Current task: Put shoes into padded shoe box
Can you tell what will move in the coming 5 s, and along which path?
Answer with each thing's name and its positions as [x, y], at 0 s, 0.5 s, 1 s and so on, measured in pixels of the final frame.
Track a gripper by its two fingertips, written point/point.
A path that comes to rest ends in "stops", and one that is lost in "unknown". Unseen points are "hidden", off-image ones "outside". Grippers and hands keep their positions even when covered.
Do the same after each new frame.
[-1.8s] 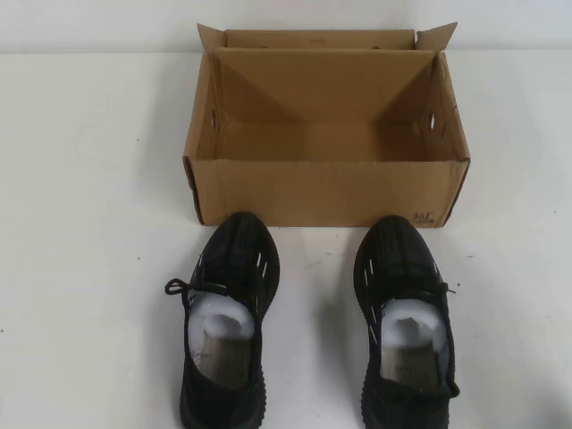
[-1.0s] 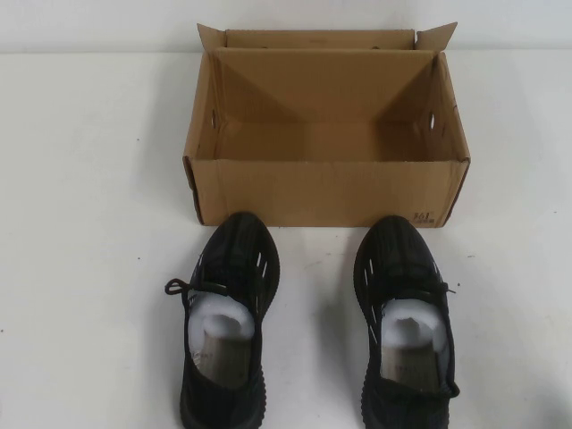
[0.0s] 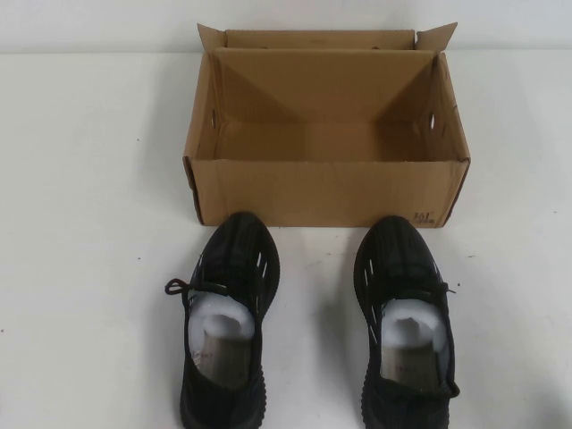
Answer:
black sneaker: [405, 324] [405, 324] [405, 324] [405, 324] [405, 324] [405, 324] [405, 324] [411, 329] [426, 314] [418, 234] [384, 155]
robot's right gripper: outside outside outside outside [435, 259]/[436, 257] [412, 300]/[418, 258] [404, 298]/[405, 267] [412, 280]/[412, 280] [452, 235]/[452, 235] [444, 159]/[444, 159] outside

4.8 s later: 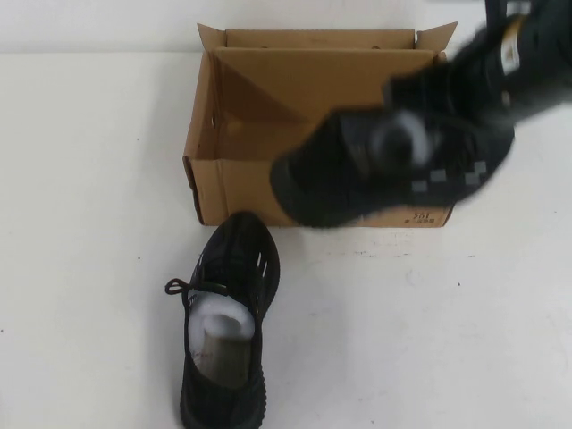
black sneaker: [391, 164] [373, 140] [355, 116] [338, 92] [330, 110] [328, 120] [331, 118] [336, 121] stops
brown cardboard shoe box: [326, 131] [327, 131] [329, 131] [330, 131] [333, 130] [335, 129] stops
robot's right gripper: [430, 32]/[430, 32] outside outside outside [341, 22]/[341, 22] [345, 21]/[345, 21] [345, 29]/[345, 29] [335, 26]/[341, 25] [315, 32]/[352, 30] [386, 1]/[386, 1] outside

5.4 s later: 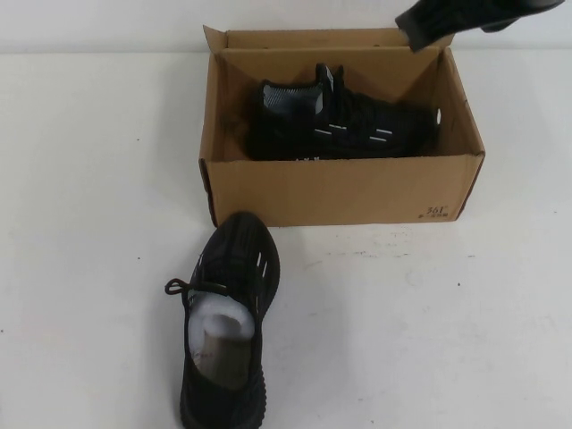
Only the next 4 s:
robot's right gripper: outside [561, 57]/[561, 57] outside outside outside outside stops

